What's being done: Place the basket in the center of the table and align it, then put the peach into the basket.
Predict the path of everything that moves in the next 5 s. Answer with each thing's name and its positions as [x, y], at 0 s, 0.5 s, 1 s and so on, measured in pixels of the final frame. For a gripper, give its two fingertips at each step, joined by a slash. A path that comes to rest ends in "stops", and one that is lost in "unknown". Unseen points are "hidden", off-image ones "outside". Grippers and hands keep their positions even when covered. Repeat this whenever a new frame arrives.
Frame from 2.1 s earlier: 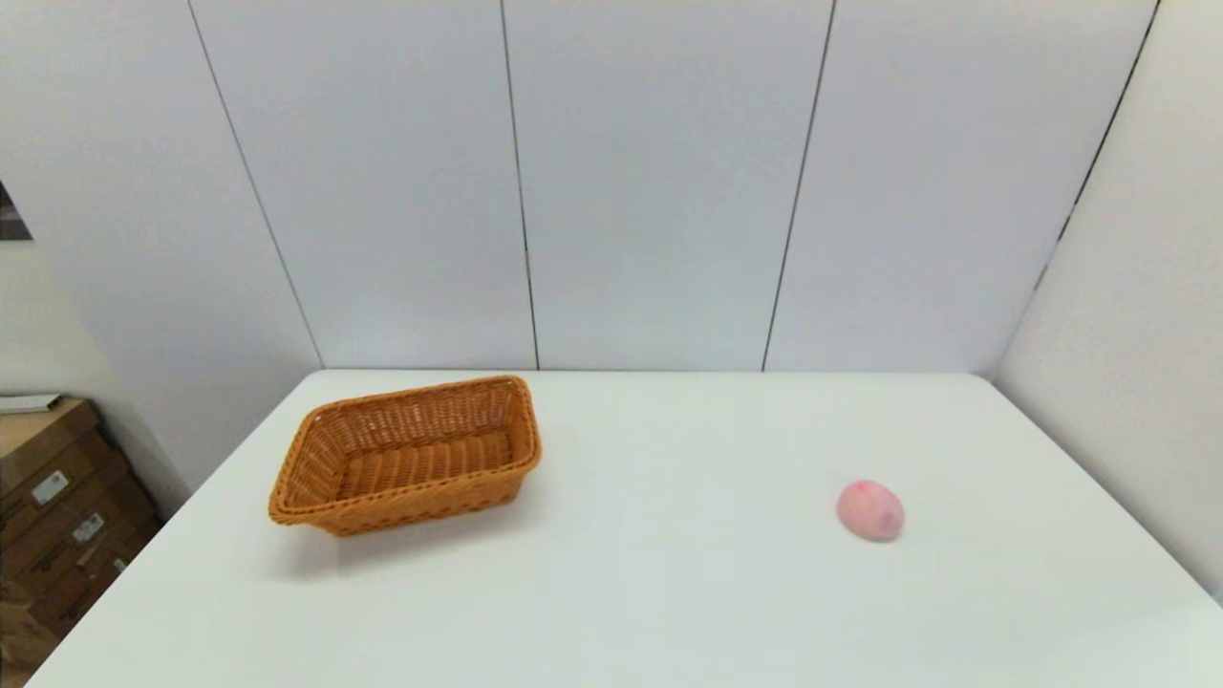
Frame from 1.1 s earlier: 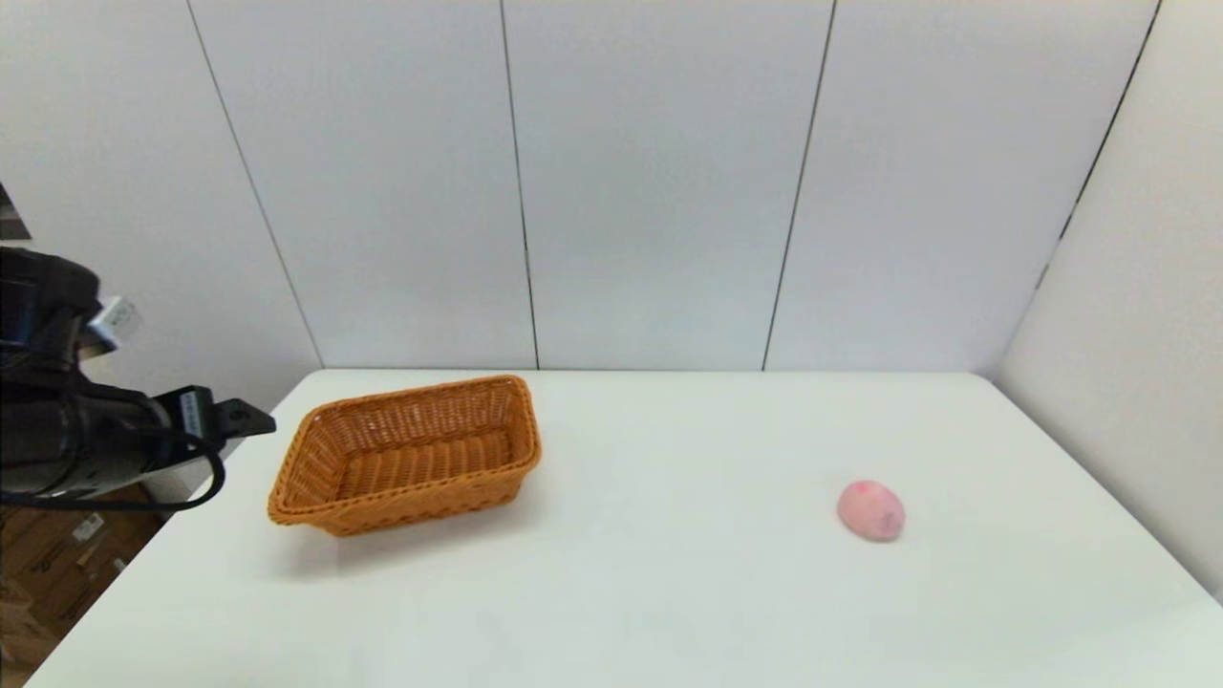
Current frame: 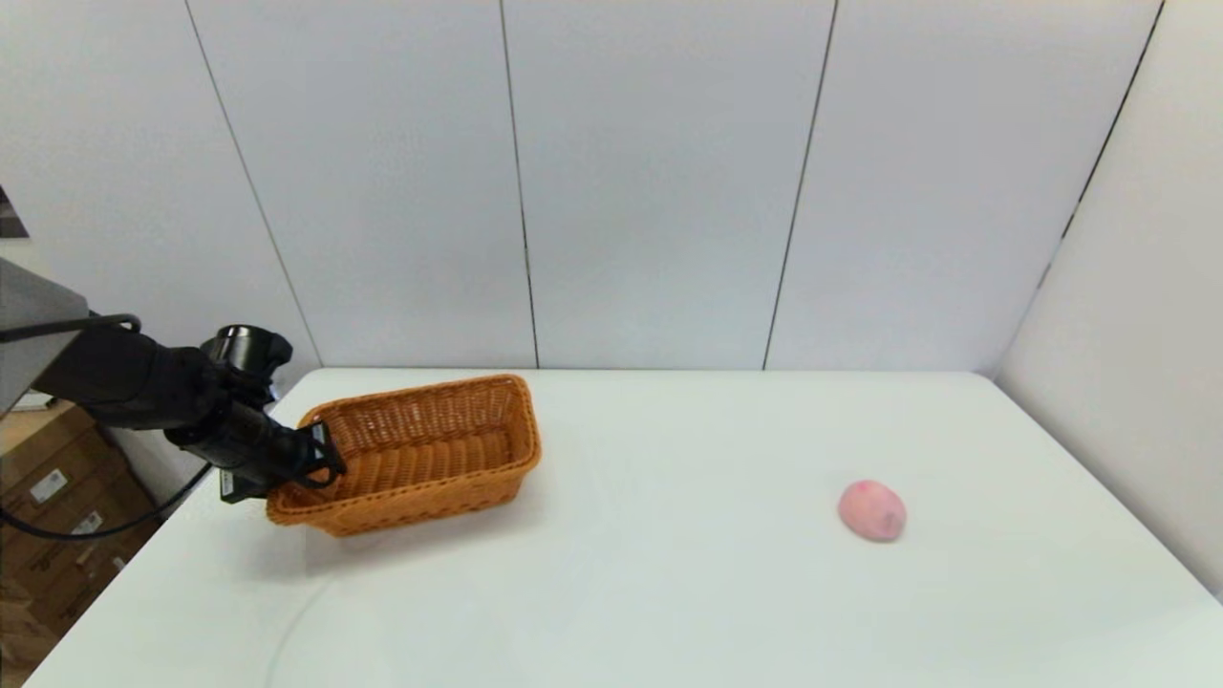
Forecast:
brown wicker basket: [407, 455] [411, 455] [429, 473] [464, 451] [564, 451] [638, 491] [652, 524] stops
left gripper: [346, 472]/[292, 489] [332, 479]/[314, 487] [349, 478]/[332, 486] [373, 467]/[356, 475] [464, 460]/[447, 469] [533, 485]/[513, 494] [549, 502]/[514, 511] [481, 444]/[430, 460] [329, 424]/[321, 419] outside outside

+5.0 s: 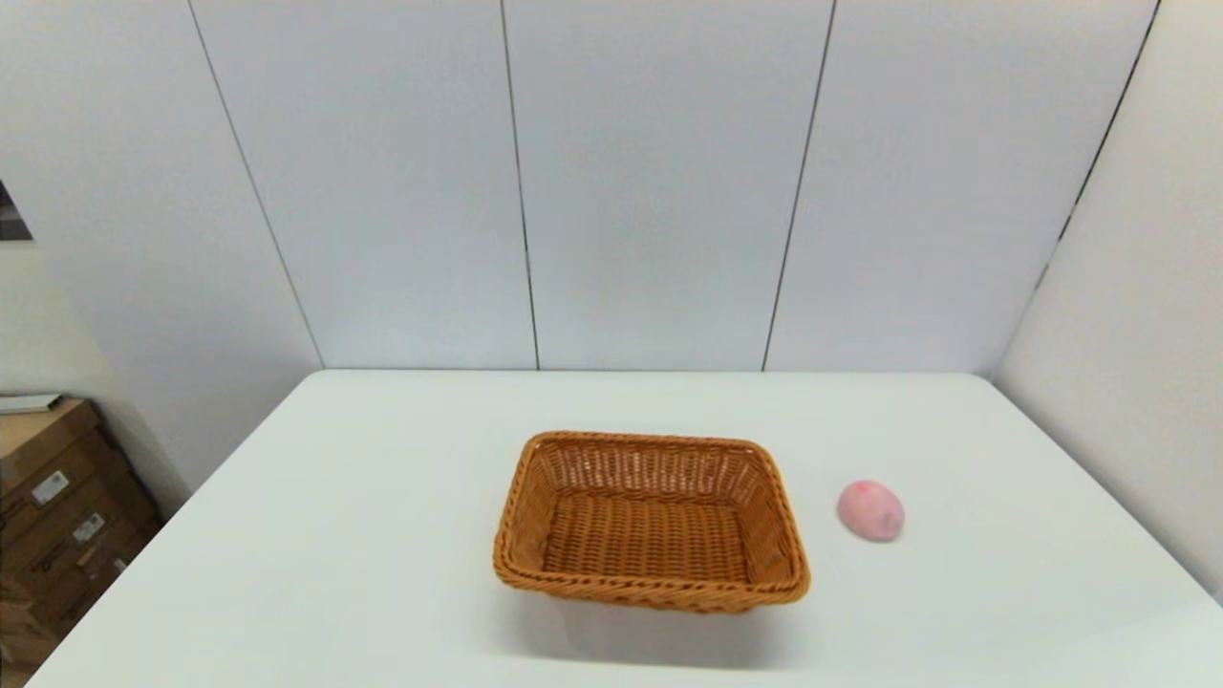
pink peach: [871, 510] [871, 510] [871, 510] [871, 510] [871, 510] [870, 510] [868, 509] [850, 485] [829, 458] [778, 465] [709, 511]
right gripper: outside outside outside [1078, 552]/[1080, 543] [913, 493]/[920, 487] [863, 491]/[872, 480] [854, 510]/[865, 490] [837, 489]/[849, 469] [820, 462]/[832, 444] [770, 468]/[784, 450] [704, 495]/[726, 473]

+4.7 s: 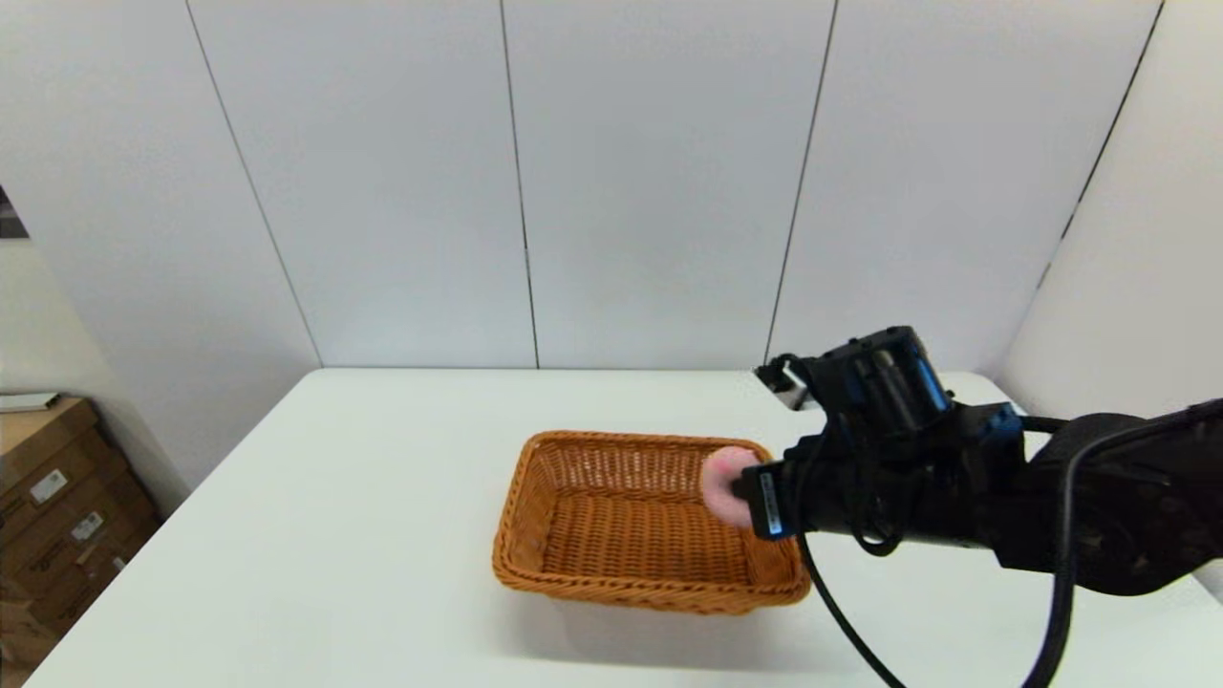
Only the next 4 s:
pink peach: [738, 487] [687, 529] [669, 524] stops
right gripper: [730, 489]/[745, 470] [688, 495]/[714, 473] [743, 436]/[759, 428] [838, 404]/[847, 396] [919, 376]/[923, 369] outside outside outside outside

